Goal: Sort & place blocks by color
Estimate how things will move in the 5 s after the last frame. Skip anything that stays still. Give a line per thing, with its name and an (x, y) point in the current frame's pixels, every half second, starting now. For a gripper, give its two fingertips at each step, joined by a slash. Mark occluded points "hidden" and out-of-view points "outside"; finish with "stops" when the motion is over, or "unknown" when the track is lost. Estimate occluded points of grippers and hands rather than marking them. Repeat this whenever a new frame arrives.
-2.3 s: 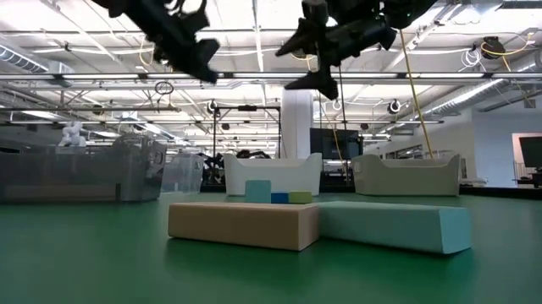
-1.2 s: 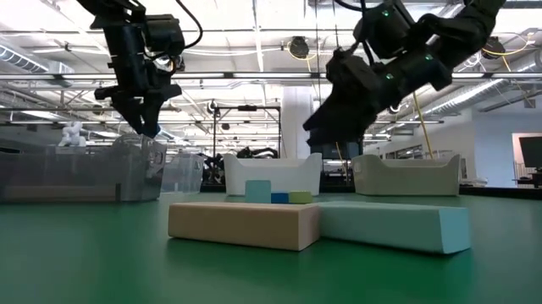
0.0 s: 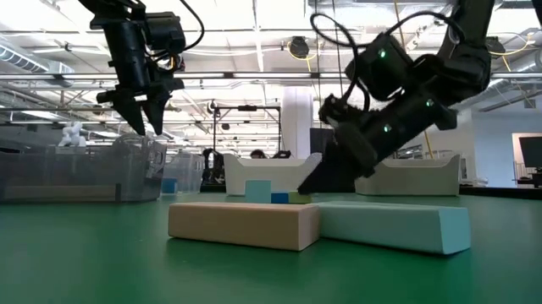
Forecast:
lime green block: (300, 198) (300, 198) (309, 178) (336, 107) (376, 108) (403, 134) (392, 136) (407, 156) (422, 177) (434, 193) (434, 193)
robot's left gripper: (145, 136)/(160, 135) (145, 136)/(159, 135) (146, 136)/(160, 135) (146, 136)/(162, 134) (184, 121)/(199, 115) (231, 82)/(241, 67) (238, 67)/(242, 50) (237, 46)/(240, 22) (268, 92)/(272, 74) (275, 89)/(282, 75) (274, 97)/(281, 86)
robot's right gripper: (300, 192)/(307, 194) (299, 205)/(304, 204) (309, 180)/(310, 181) (331, 100)/(335, 101) (379, 120)/(387, 121) (393, 139)/(410, 140) (383, 138)/(406, 141) (385, 146)/(413, 158) (401, 154)/(430, 167) (422, 191)/(452, 199) (419, 192)/(441, 197)

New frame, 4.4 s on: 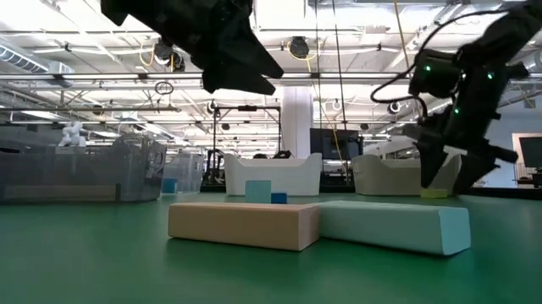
lime green block: (434, 193) (434, 193) (423, 191) (385, 146) (392, 138) hidden hidden hidden hidden hidden hidden
light teal cube: (257, 193) (257, 193) (257, 193) (257, 193) (257, 193) (257, 193) (257, 193) (269, 193) (277, 193) stops
robot's left gripper: (274, 91)/(280, 76) (275, 96)/(281, 85) (274, 98)/(281, 87) (264, 112)/(270, 104) (262, 113)/(269, 105) (259, 119)/(264, 109) (258, 171)/(260, 171) (262, 188)/(265, 193) (283, 168)/(286, 173) (282, 185)/(282, 188) (274, 192)/(273, 196)
robot's right gripper: (425, 186)/(455, 193) (418, 192)/(442, 197) (420, 193)/(429, 196) (376, 132)/(383, 141) (384, 132)/(395, 140) (376, 121)/(393, 135) (369, 107)/(384, 123) stops

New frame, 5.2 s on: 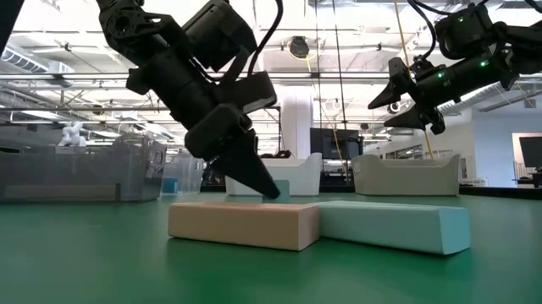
light teal cube: (276, 193) (286, 101) (273, 53) (256, 83) (256, 134) hidden hidden hidden hidden hidden hidden
robot's left gripper: (276, 191)/(276, 193) (290, 120)/(292, 117) (272, 33)/(278, 27) (246, 84)/(254, 82) (255, 140)/(264, 137) (253, 145)/(265, 141) (272, 136)/(287, 122) (271, 124)/(292, 107) (262, 125)/(284, 106) (291, 112)/(316, 91) (277, 153)/(308, 144)
robot's right gripper: (370, 108)/(384, 124) (370, 107)/(384, 124) (369, 104)/(383, 122) (364, 67)/(373, 89) (354, 59)/(363, 79) (366, 97)/(378, 108) (405, 129)/(410, 140) (406, 129)/(410, 140) (402, 125)/(407, 137) (402, 125)/(406, 137) (392, 115)/(398, 129)

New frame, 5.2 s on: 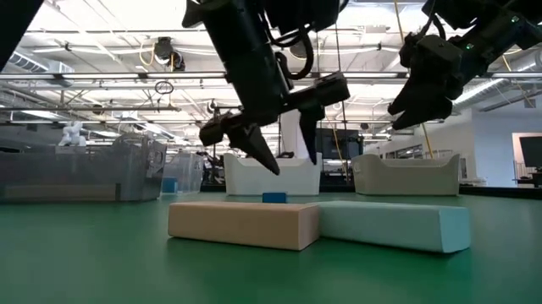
flat blue block: (274, 198) (274, 198) (280, 198) (292, 134) (247, 135) (201, 135) (164, 136) hidden hidden hidden hidden
robot's left gripper: (277, 171)/(312, 161) (262, 191)/(303, 186) (267, 203)/(284, 204) (283, 133)/(298, 130) (230, 77)/(241, 76) (175, 93)/(184, 95) (159, 145)/(172, 144) (163, 148)/(177, 145) (221, 101)/(229, 92) (231, 76)/(235, 61) (229, 23)/outside
robot's right gripper: (389, 112)/(395, 127) (388, 111)/(394, 126) (387, 109)/(392, 124) (387, 109)/(392, 124) (383, 104)/(388, 121) (383, 105)/(389, 121) (383, 105)/(389, 121) (383, 105)/(389, 121) (383, 105)/(389, 121) (383, 105)/(389, 121) (380, 101)/(387, 119)

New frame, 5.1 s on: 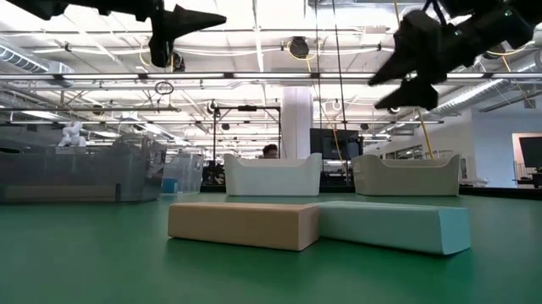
long beige block: hidden hidden hidden hidden hidden hidden hidden hidden hidden (353, 51) (314, 26)
robot's left gripper: (226, 18)/outside (223, 23)/outside (224, 28)/(228, 4) (222, 43)/(226, 19) (208, 60)/(213, 36) (188, 57)/(189, 29) (176, 48)/(174, 16) (179, 47)/(179, 16) (184, 44)/(185, 14) (212, 3)/outside (234, 26)/outside
robot's right gripper: (369, 84)/(376, 106) (351, 32)/(356, 67) (422, 67)/(423, 111) (535, 50)/(504, 110) outside outside outside outside (466, 142)/(466, 150) outside/(288, 3) outside/(273, 3)

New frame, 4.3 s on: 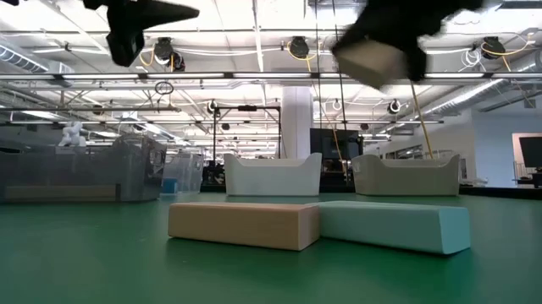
long beige block: (371, 63) (332, 38) (294, 13) (285, 7) (285, 4) (285, 7) (277, 37) (198, 94) (108, 120) hidden hidden
robot's left gripper: (198, 11)/outside (222, 27)/outside (242, 24)/outside (277, 30)/outside (289, 25)/outside (291, 13)/outside (288, 37)/(293, 17) (194, 107)/(206, 95) (95, 140)/(110, 137) (84, 156)/(111, 155) (81, 155)/(112, 154)
robot's right gripper: (333, 55)/(338, 70) outside outside/(273, 6) outside/(275, 2) outside outside/(273, 13) (304, 10)/(309, 41) (395, 73)/(409, 97) (414, 102)/(431, 132) (496, 51)/(506, 100) outside

